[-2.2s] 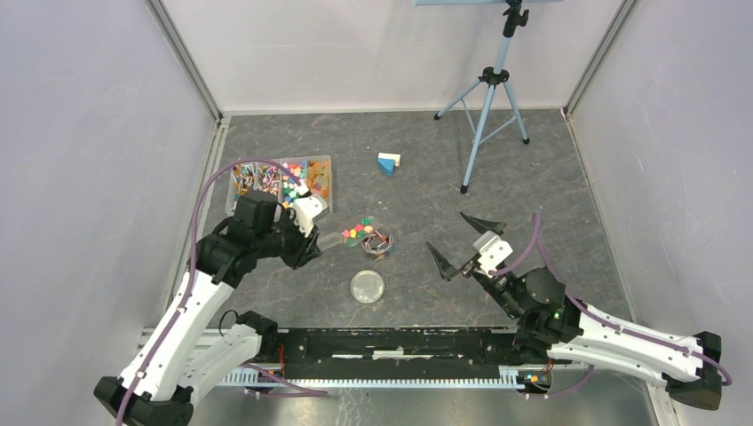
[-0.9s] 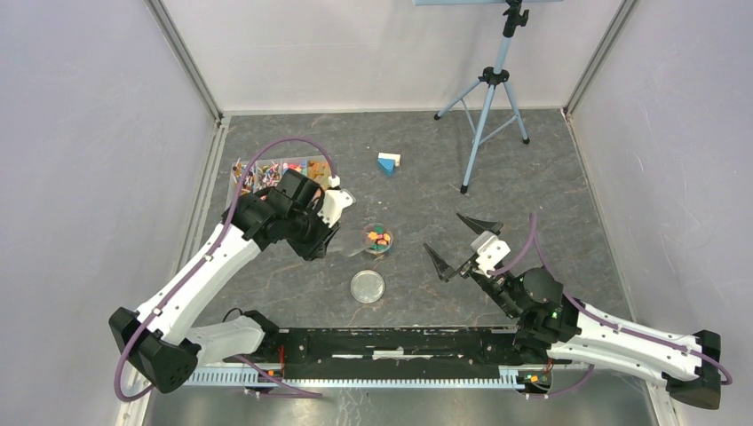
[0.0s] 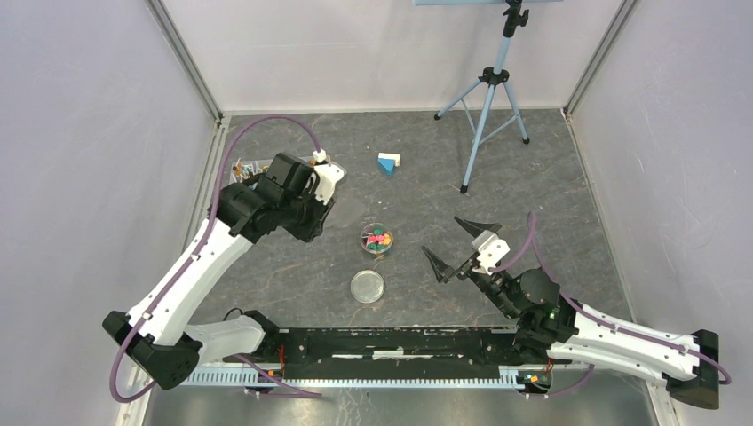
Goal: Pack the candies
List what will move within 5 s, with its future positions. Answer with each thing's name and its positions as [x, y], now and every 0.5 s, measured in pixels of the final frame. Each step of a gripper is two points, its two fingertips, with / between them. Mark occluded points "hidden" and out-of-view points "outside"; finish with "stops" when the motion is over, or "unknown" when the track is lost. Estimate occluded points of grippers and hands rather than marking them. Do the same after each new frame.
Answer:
clear plastic scoop: [326, 212] [294, 198] hidden hidden [282, 200] [284, 197] [288, 190] [289, 186] [289, 185] [290, 186] [302, 189]
robot's left gripper: [314, 226]/[321, 231] [282, 211]/[290, 213] [270, 201]/[278, 203] [275, 201]/[283, 202] [277, 207]/[285, 208] [277, 210]/[285, 211] [278, 215]/[285, 216] [276, 214]/[284, 215] [271, 213]/[279, 214] [272, 214]/[280, 215] [284, 215]/[292, 217]

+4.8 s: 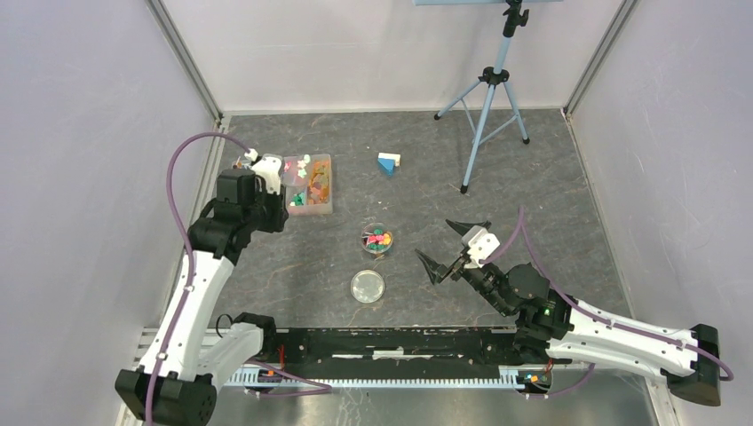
clear plastic scoop: [293, 186] [322, 196] [351, 231] [355, 241] [356, 243] [356, 242] [356, 240] [355, 236] hidden [282, 198] [282, 197]
robot's left gripper: [279, 212]/[287, 214] [295, 225]/[302, 229] [319, 248]/[325, 254] [326, 253]/[331, 260] [322, 252]/[328, 258] [321, 252]/[327, 257] [324, 249]/[330, 255] [324, 246]/[330, 252] [322, 227]/[329, 232] [279, 210]/[288, 212] [274, 205]/[282, 207]

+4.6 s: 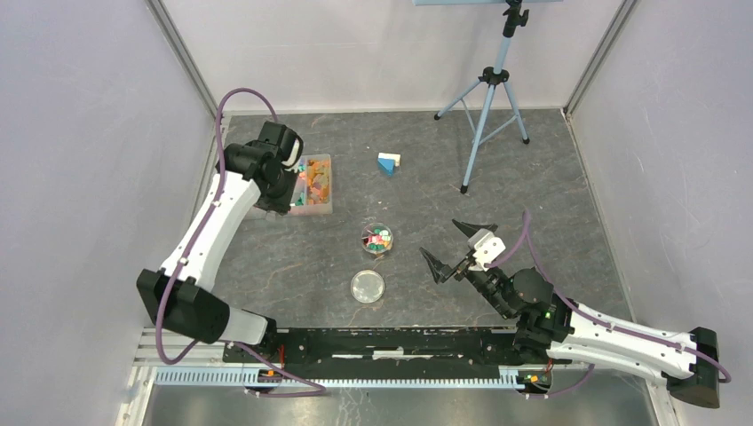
clear plastic scoop: [282, 198] [282, 196] [282, 195] [283, 195] [284, 198] [285, 196] [288, 191] [289, 187] [288, 185] [291, 184] [327, 211]
robot's left gripper: [273, 210]/[282, 212] [277, 205]/[284, 206] [278, 201]/[285, 202] [277, 206]/[285, 207] [279, 211]/[286, 213] [280, 209]/[287, 211] [278, 213]/[285, 214] [277, 216]/[284, 217] [271, 211]/[278, 212] [274, 215]/[282, 216] [299, 236]/[306, 240]
robot's right gripper: [419, 248]/[449, 221] [420, 251]/[450, 225] [419, 252]/[448, 225] [418, 253]/[447, 225] [418, 253]/[446, 225] [418, 252]/[446, 225] [418, 252]/[447, 225] [419, 251]/[448, 225] [422, 250]/[452, 223] [429, 248]/[459, 223] [436, 246]/[468, 222]

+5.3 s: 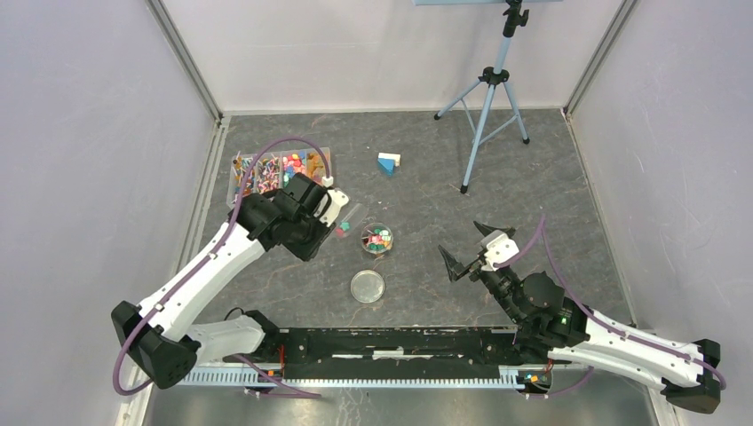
clear plastic scoop: [340, 229] [345, 228] [355, 236] [353, 242] [354, 246] [357, 246] stops
robot's left gripper: [308, 248]/[314, 253] [313, 247]/[320, 252] [323, 253]/[330, 259] [325, 260]/[332, 266] [329, 259]/[336, 264] [332, 259]/[339, 265] [333, 260]/[340, 266] [334, 258]/[341, 264] stops

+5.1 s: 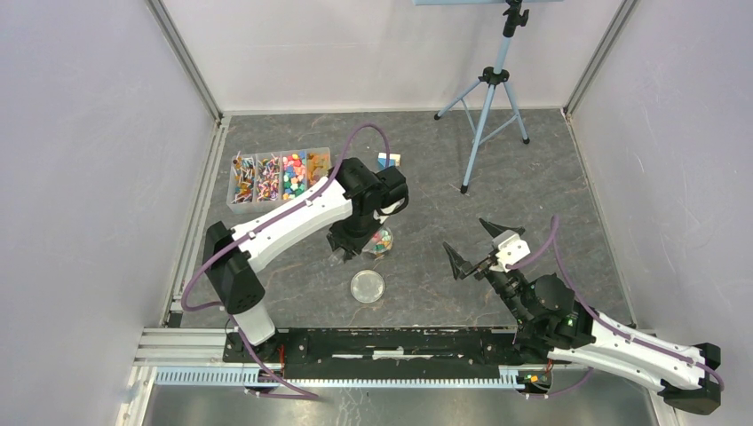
robot's left gripper: [339, 254]/[345, 260] [340, 252]/[347, 257] [333, 260]/[339, 266] [330, 259]/[337, 264] [324, 262]/[331, 268] [331, 263]/[337, 269] [334, 260]/[341, 266] [335, 259]/[342, 264] [335, 254]/[342, 260] [323, 244]/[330, 249] [322, 209]/[331, 211]
robot's right gripper: [442, 242]/[476, 219] [443, 242]/[476, 220] [443, 242]/[476, 220] [425, 246]/[441, 234] [405, 240]/[405, 240] [377, 229]/[377, 229] [371, 238]/[371, 238] [370, 241]/[370, 241] [367, 241]/[367, 241] [390, 214]/[395, 211] [429, 218]/[453, 202]

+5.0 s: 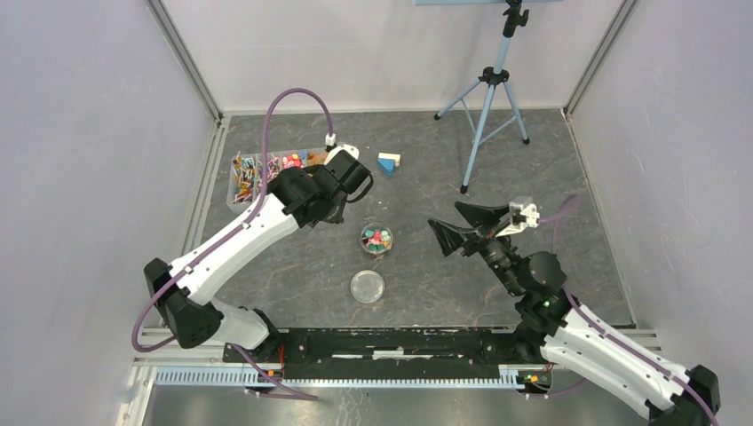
round silver jar lid: [367, 286] [367, 286] [367, 286] [367, 286] hidden hidden hidden hidden hidden [362, 269] [367, 258]
robot's left gripper: [322, 208]/[331, 211] [345, 188]/[353, 189] [349, 197]/[356, 197] [347, 196]/[372, 194] [322, 190]/[354, 194] [270, 212]/[305, 216] [264, 213]/[299, 216] [265, 212]/[301, 216] [266, 213]/[302, 217] [267, 212]/[303, 216] [307, 213]/[334, 223]
robot's right gripper: [430, 218]/[454, 203] [444, 227]/[472, 213] [448, 228]/[478, 214] [447, 228]/[477, 217] [418, 250]/[436, 240] [375, 277]/[384, 270] [341, 291]/[349, 283] [347, 291]/[353, 286] [348, 292]/[352, 289] [352, 288]/[352, 288] [364, 259]/[364, 259]

